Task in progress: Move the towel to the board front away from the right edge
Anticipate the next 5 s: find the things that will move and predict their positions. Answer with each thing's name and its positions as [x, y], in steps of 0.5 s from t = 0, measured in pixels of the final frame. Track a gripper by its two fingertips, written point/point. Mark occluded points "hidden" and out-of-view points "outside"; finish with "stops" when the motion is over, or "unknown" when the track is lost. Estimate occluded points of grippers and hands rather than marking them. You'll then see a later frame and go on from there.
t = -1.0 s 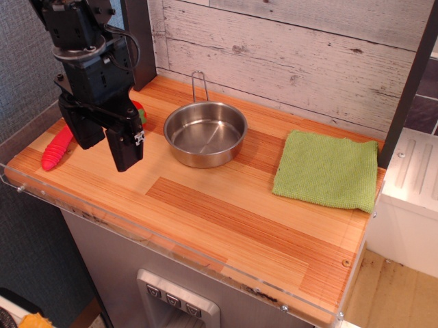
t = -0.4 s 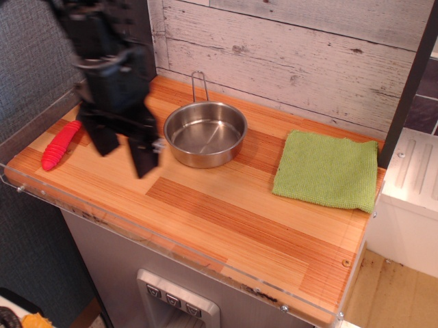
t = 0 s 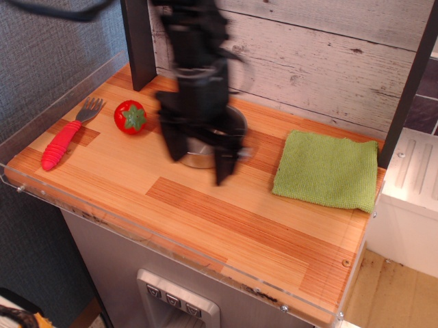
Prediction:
green towel: [328, 170] [328, 170] [328, 170] [330, 169] [331, 169] [304, 186] [276, 210] [262, 230] [248, 236] [251, 236] [253, 236]
black robot gripper: [177, 159]/[222, 182] [237, 147]/[283, 169] [285, 148]/[333, 169] [291, 161]/[336, 183] [295, 169]/[339, 191] [266, 183]/[306, 211] [237, 203]/[274, 235] [222, 222]/[257, 258] [203, 229]/[240, 264] [212, 195]/[251, 232] [204, 166]/[243, 204]

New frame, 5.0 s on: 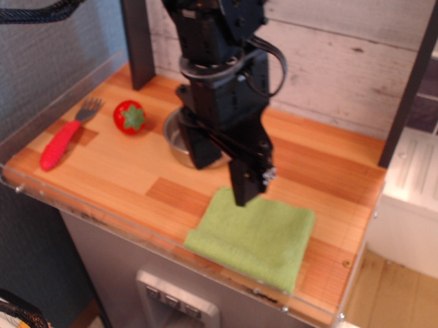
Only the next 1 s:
black robot gripper: [204, 166]/[243, 204] [176, 163]/[218, 196] [168, 159]/[209, 191]

